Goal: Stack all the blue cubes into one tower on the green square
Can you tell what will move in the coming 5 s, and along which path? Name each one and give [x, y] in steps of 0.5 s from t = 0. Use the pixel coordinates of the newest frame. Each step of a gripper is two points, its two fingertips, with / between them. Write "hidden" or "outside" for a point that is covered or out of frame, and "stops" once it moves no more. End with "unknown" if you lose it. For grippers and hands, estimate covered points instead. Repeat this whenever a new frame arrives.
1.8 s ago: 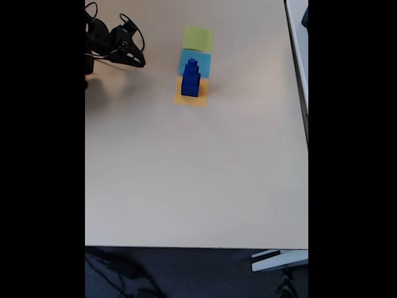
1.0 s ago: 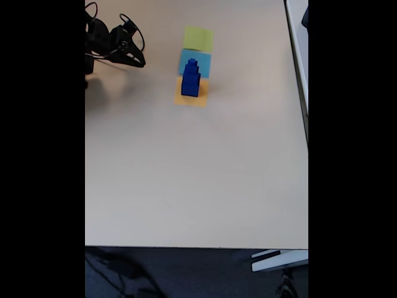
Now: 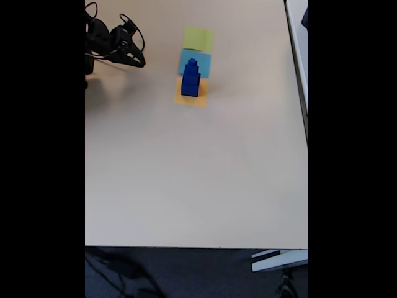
gripper: [142, 69]/[142, 69] [142, 69]/[142, 69] [142, 69]/[142, 69] [155, 57]/[155, 57] [164, 41]/[164, 41] [167, 37]/[167, 38] [176, 37]/[177, 41] [193, 39]/[194, 44] [199, 39]/[200, 43] [196, 51]/[197, 55] [196, 55]/[197, 59]

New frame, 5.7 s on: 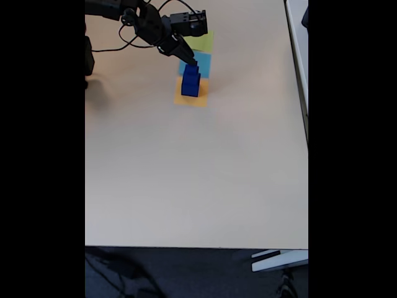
tiny blue cube: [192, 61] [192, 61] [192, 61] [193, 60] [197, 53] [202, 38] [199, 38] [198, 44] [197, 50] [197, 56] [195, 59]
gripper: [196, 57]/[197, 62] [194, 60]/[195, 65] [193, 60]/[194, 64] [194, 61]/[194, 63] [199, 51]/[199, 52] [202, 37]/[202, 38] [200, 37]/[200, 38] [204, 43]/[204, 45] [200, 52]/[200, 53] [197, 55]/[197, 57] [198, 57]/[198, 58]

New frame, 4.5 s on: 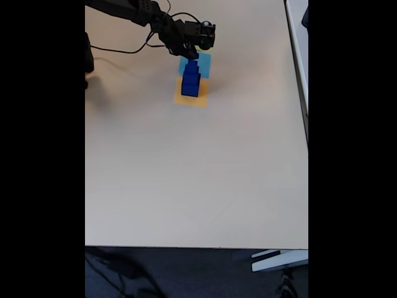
gripper: [197, 55]/[197, 57] [198, 57]/[198, 58] [195, 62]/[195, 64] [196, 62]/[196, 65] [196, 61]/[196, 66] [202, 56]/[202, 63] [211, 48]/[211, 56] [212, 37]/[214, 44] [207, 50]/[209, 57] [204, 53]/[205, 60] [204, 53]/[205, 61]

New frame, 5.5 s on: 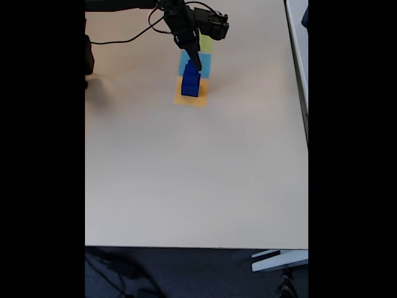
small blue cube: [192, 67] [192, 67] [192, 67] [192, 67] [192, 67] [192, 67] [192, 67] [192, 67] [196, 64] [203, 48] [203, 34]
gripper: [200, 52]/[201, 71] [196, 55]/[197, 73] [194, 58]/[196, 77] [192, 61]/[194, 79] [193, 62]/[194, 77] [192, 64]/[193, 77] [191, 64]/[192, 72] [191, 64]/[192, 69] [192, 63]/[193, 68] [205, 42]/[205, 46] [203, 28]/[202, 33]

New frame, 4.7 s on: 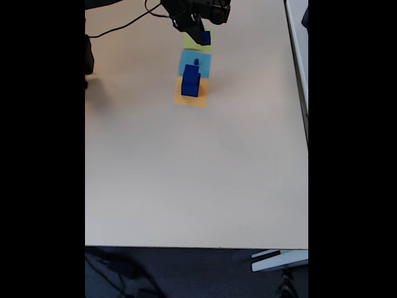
small blue cube: [205, 38] [201, 31] [197, 28] [198, 30] [197, 33] stops
gripper: [205, 36]/[205, 40] [201, 26]/[200, 30] [196, 25]/[195, 30] [197, 29]/[197, 33] [198, 31]/[197, 35] [197, 34]/[197, 38] [198, 34]/[198, 38] [199, 32]/[198, 36] [199, 31]/[198, 37] stops

